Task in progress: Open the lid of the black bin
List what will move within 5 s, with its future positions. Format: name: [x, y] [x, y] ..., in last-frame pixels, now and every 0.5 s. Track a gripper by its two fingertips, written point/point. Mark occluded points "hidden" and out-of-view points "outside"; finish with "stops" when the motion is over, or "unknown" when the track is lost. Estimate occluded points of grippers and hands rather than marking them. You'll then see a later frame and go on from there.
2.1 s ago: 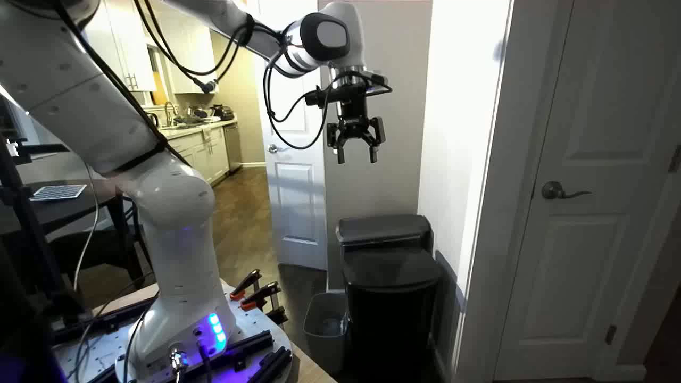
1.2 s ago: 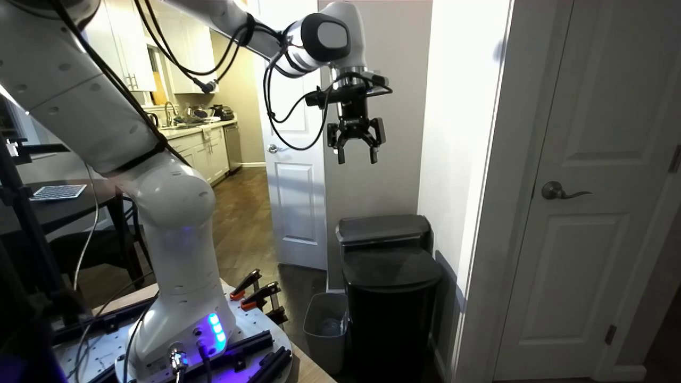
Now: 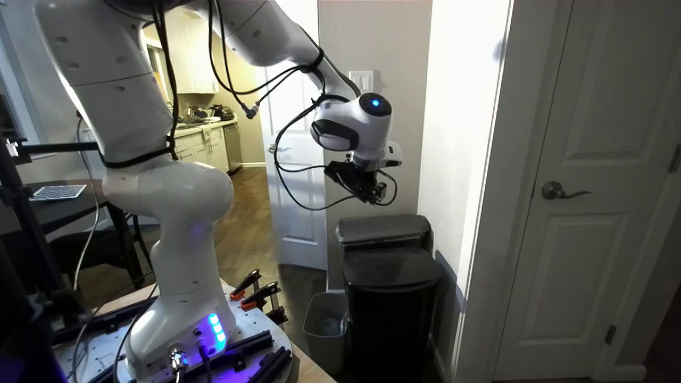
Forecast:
gripper: [371, 202]/[350, 187] [373, 202]/[353, 186] [373, 202]/[353, 186] [377, 225]/[358, 207] [389, 249]/[373, 229] [399, 259]/[384, 240] [403, 268]/[388, 249] [403, 268]/[389, 249] [403, 279]/[389, 259] [405, 290]/[393, 269] [409, 297]/[397, 275]

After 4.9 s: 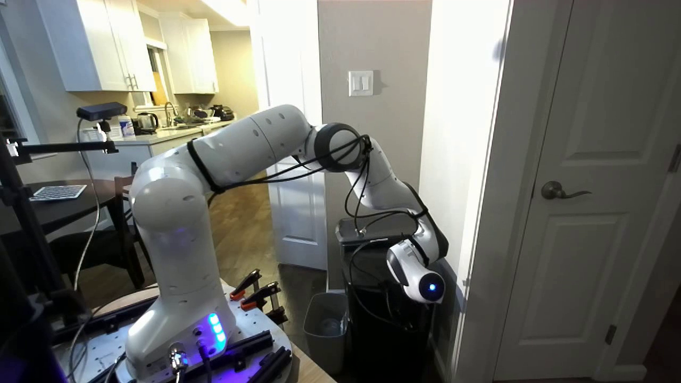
black bin lid: [390, 267] [390, 267] [390, 267] [390, 265] [390, 258] [390, 250] [389, 243] [388, 238] [387, 233] [386, 228] [386, 224]
gripper: [408, 295]/[396, 274] [409, 299]/[398, 277] [408, 293]/[397, 272] [411, 285]/[400, 265] [409, 270]/[396, 251] [399, 256]/[385, 237] [394, 244]/[379, 229] [394, 234]/[377, 221] [390, 224]/[374, 211] [376, 217]/[360, 204] [374, 210]/[357, 200]

